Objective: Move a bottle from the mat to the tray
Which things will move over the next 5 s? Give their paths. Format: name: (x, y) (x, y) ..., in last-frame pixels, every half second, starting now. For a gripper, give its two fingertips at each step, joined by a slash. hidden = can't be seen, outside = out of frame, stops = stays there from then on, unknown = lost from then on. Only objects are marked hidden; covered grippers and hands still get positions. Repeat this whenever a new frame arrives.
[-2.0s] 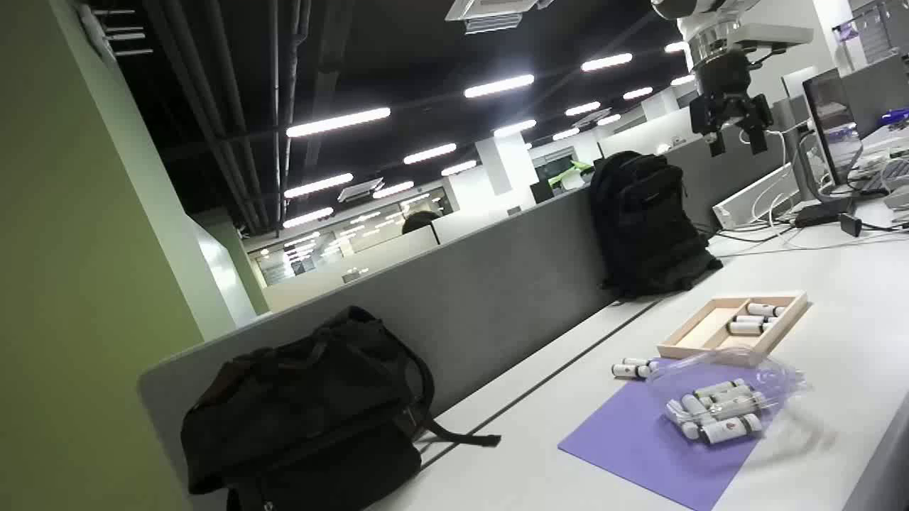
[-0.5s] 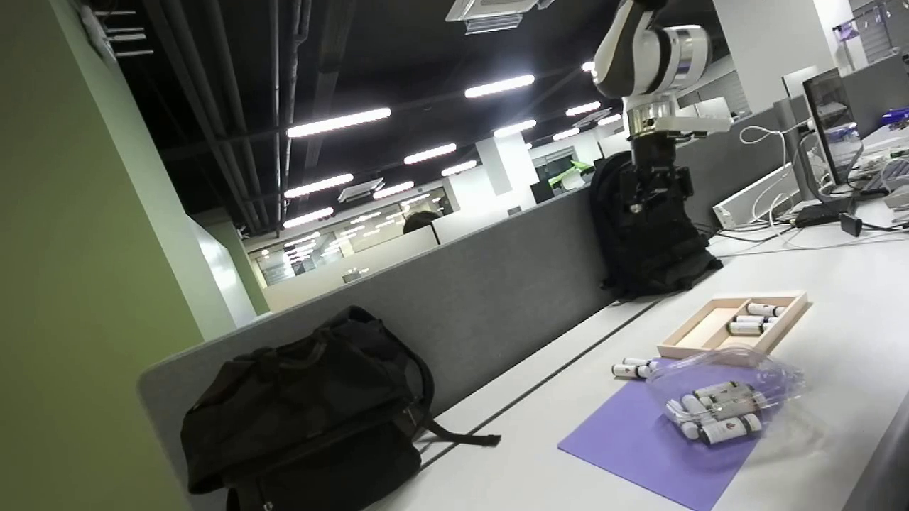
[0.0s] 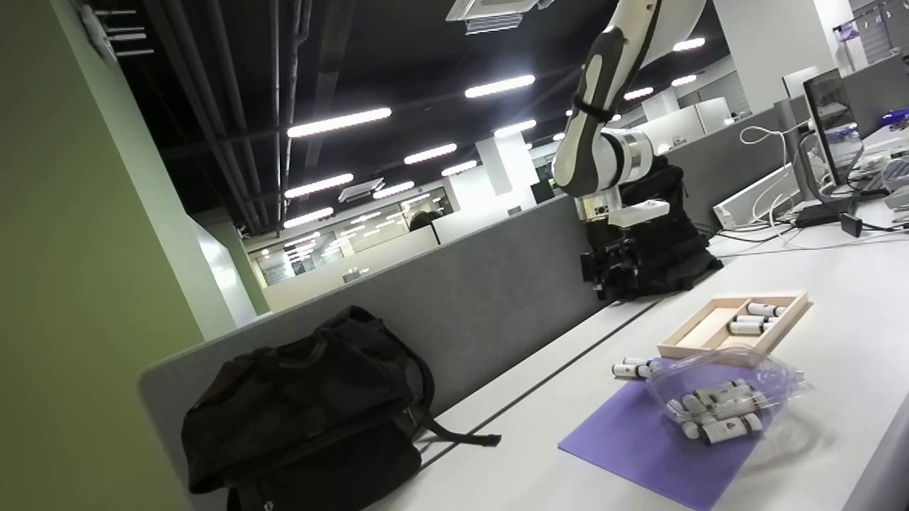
small white bottle: (632, 370) (632, 370) (632, 370) (632, 370) (633, 370) (633, 362) (638, 331) (659, 305) (693, 326) stops
small white bottle: (641, 363) (641, 363) (641, 364) (642, 365) (643, 364) (643, 357) (649, 327) (670, 301) (704, 322) stops
gripper: (630, 287)/(604, 299) (633, 291)/(607, 303) (664, 338)/(640, 354) (659, 360)/(635, 376) (648, 362)/(630, 375) (647, 362)/(632, 372) (645, 323)/(628, 331) (678, 297)/(662, 303) (714, 325)/(701, 333) (708, 325)/(697, 333) (702, 317)/(690, 325)

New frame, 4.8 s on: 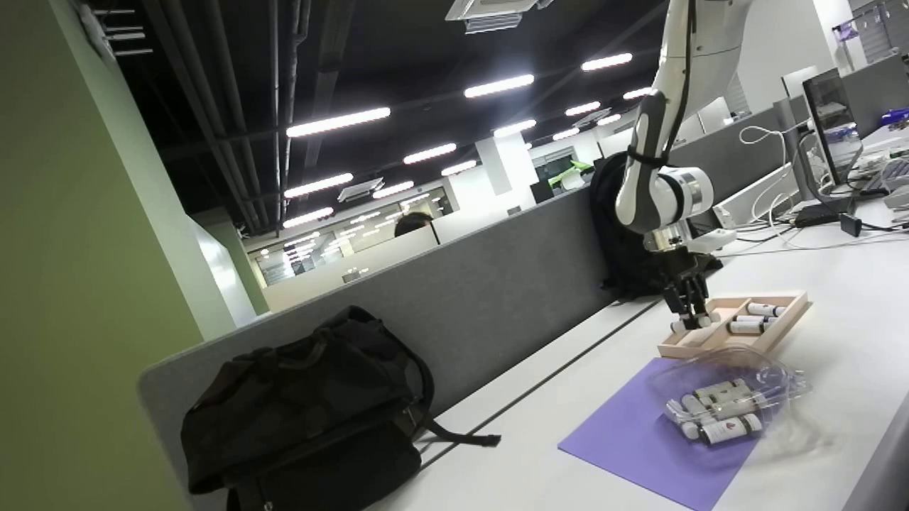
gripper: (703, 319)/(691, 327) (702, 316)/(691, 324) (706, 321)/(694, 329) (703, 321)/(692, 329) (698, 320)/(687, 329) (698, 315)/(682, 327) (701, 314)/(684, 326) (718, 313)/(706, 319) (714, 313)/(704, 318) (713, 313)/(698, 321) (702, 294)/(678, 308)

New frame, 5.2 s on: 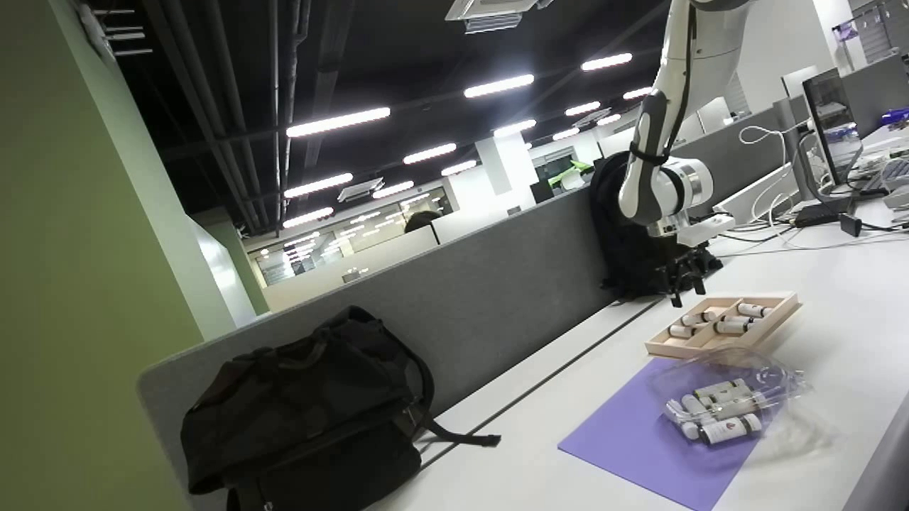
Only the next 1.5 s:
gripper: (700, 292)/(678, 305) (700, 304)/(689, 310) stops

